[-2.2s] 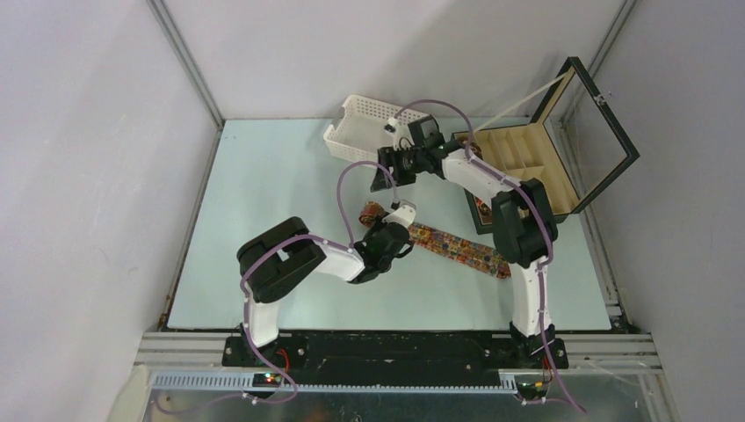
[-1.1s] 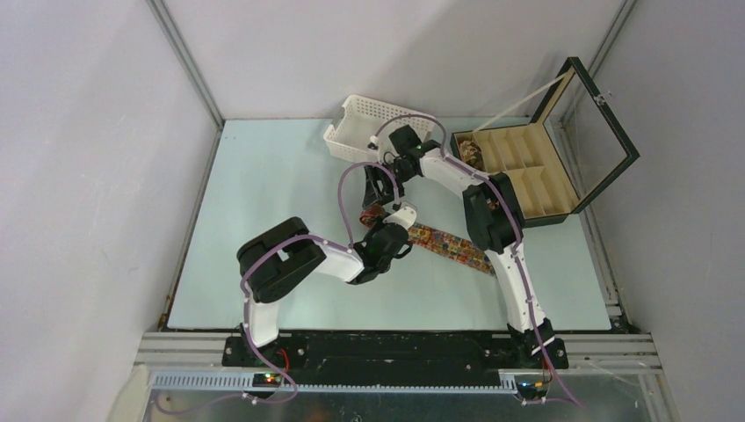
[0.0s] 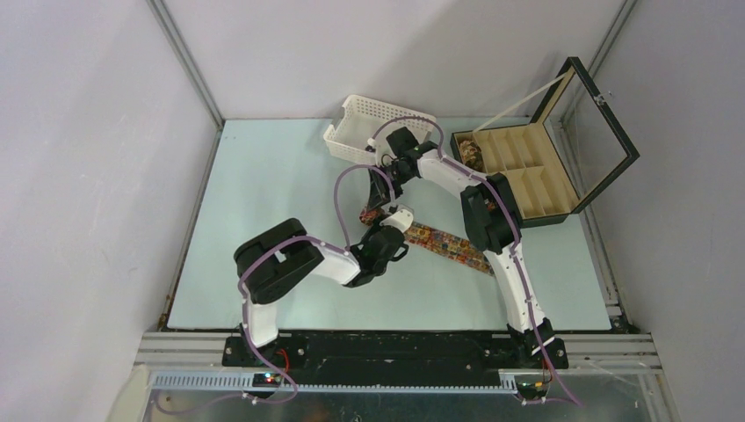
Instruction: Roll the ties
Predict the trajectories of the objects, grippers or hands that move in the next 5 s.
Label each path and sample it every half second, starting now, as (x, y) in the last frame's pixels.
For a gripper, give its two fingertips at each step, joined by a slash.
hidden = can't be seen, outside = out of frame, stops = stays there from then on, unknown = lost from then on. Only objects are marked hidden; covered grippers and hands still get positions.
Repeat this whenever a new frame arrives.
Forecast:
robot's left gripper: (376, 225)/(381, 228) (357, 226)/(370, 229) (366, 220)/(373, 216) (368, 225)/(372, 216) (368, 229)/(371, 218) (367, 227)/(369, 217) (365, 223)/(367, 213) (366, 218)/(367, 209) (365, 215)/(365, 210) stops

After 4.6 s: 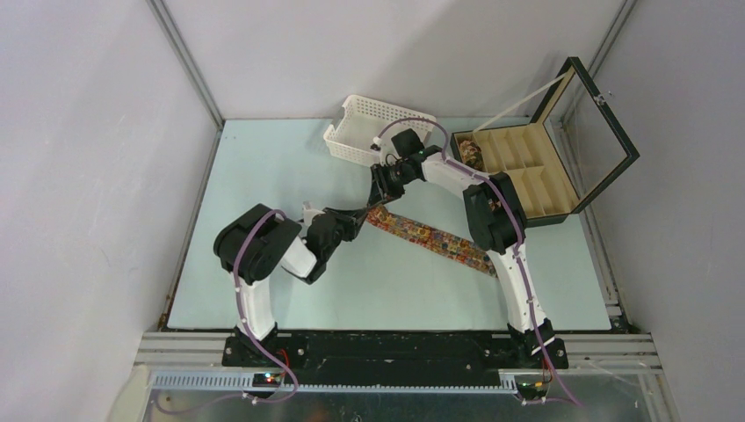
robot's left gripper: (366, 210)/(366, 209) (366, 210)/(366, 210) (361, 209)/(361, 209) (350, 207)/(350, 207) (357, 206)/(357, 206) (362, 208)/(362, 208) (372, 215)/(372, 215) (378, 219)/(378, 219) (383, 220)/(383, 220) stops
robot's right gripper: (369, 207)/(373, 206) (372, 204)/(383, 202) (394, 178)/(408, 179) (394, 188)/(409, 188) (394, 187)/(408, 188) (394, 187)/(408, 187) (393, 187)/(408, 187) (391, 188)/(408, 188) (374, 188)/(390, 187) (370, 197)/(385, 196) (373, 202)/(379, 201)

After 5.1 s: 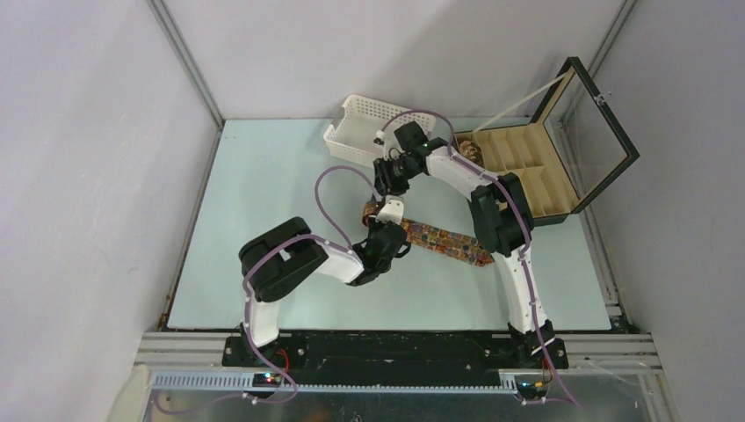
robot's left gripper: (384, 221)/(384, 221) (381, 221)/(387, 222) (379, 221)/(388, 223) (376, 222)/(389, 224) (379, 222)/(385, 224) (379, 222)/(385, 224) (379, 222)/(385, 224) (378, 222)/(386, 224) (377, 222)/(387, 224) (376, 222)/(389, 224) (370, 226)/(384, 228)
robot's right gripper: (373, 202)/(378, 201) (375, 202)/(377, 201) (376, 201)/(376, 201) (376, 198)/(376, 198) (376, 197)/(378, 197) (372, 177)/(377, 177) (360, 199)/(360, 199) (367, 208)/(367, 208) stops

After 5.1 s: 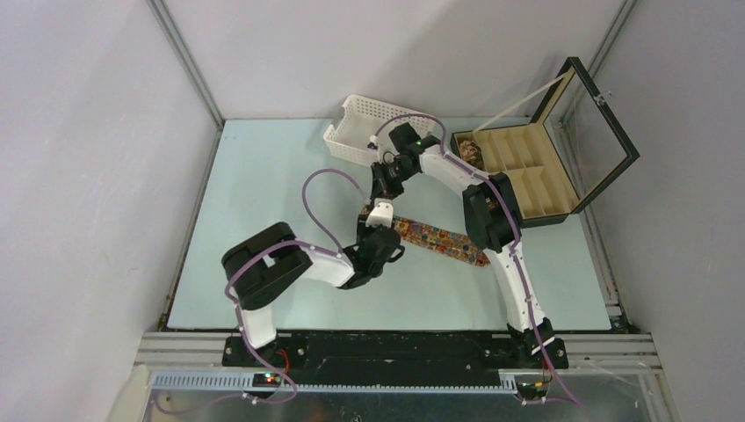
robot's left gripper: (369, 226)/(384, 228) (349, 232)/(361, 231) (342, 227)/(355, 219) (366, 228)/(375, 217) (373, 224)/(380, 214) (372, 223)/(378, 213) (370, 221)/(376, 212) (371, 220)/(376, 212) (372, 219)/(375, 212) stops

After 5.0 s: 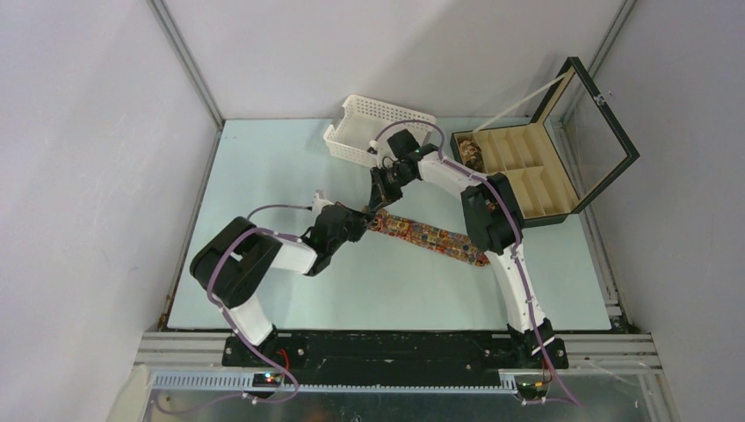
robot's left gripper: (374, 215)/(374, 215) (373, 217)/(373, 217) (365, 216)/(365, 216) (364, 217)/(364, 217) (370, 215)/(370, 215) (379, 218)/(379, 218) (383, 222)/(383, 222) (387, 227)/(387, 227) stops
robot's right gripper: (369, 211)/(369, 211) (373, 193)/(383, 192) (378, 188)/(388, 187) (379, 193)/(389, 192) (380, 195)/(389, 194) (380, 195)/(390, 194) (382, 194)/(391, 193) (383, 193)/(392, 193) (385, 193)/(386, 193) (370, 181)/(370, 181) (368, 201)/(368, 201)

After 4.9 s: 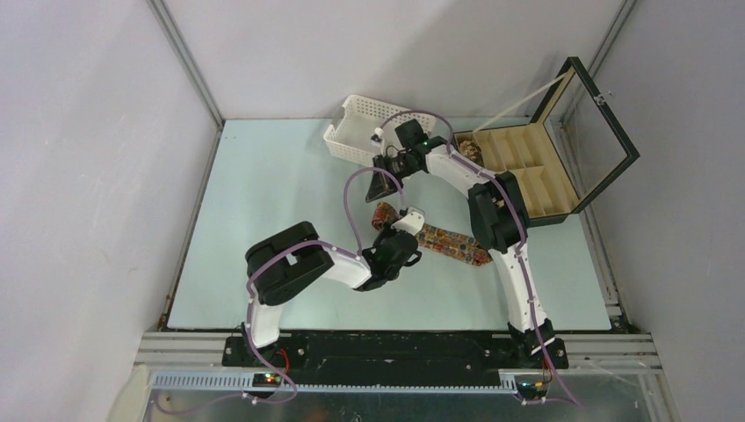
robot's left gripper: (390, 227)/(390, 227) (390, 228)/(390, 228) (388, 227)/(391, 229) (384, 224)/(391, 226) (381, 228)/(387, 230) (365, 219)/(373, 218) (372, 227)/(381, 224) (379, 231)/(388, 223) (384, 232)/(392, 223) (383, 230)/(390, 222) (386, 225)/(392, 218)
robot's right gripper: (367, 200)/(367, 200) (378, 208)/(378, 208) (379, 206)/(379, 206) stops

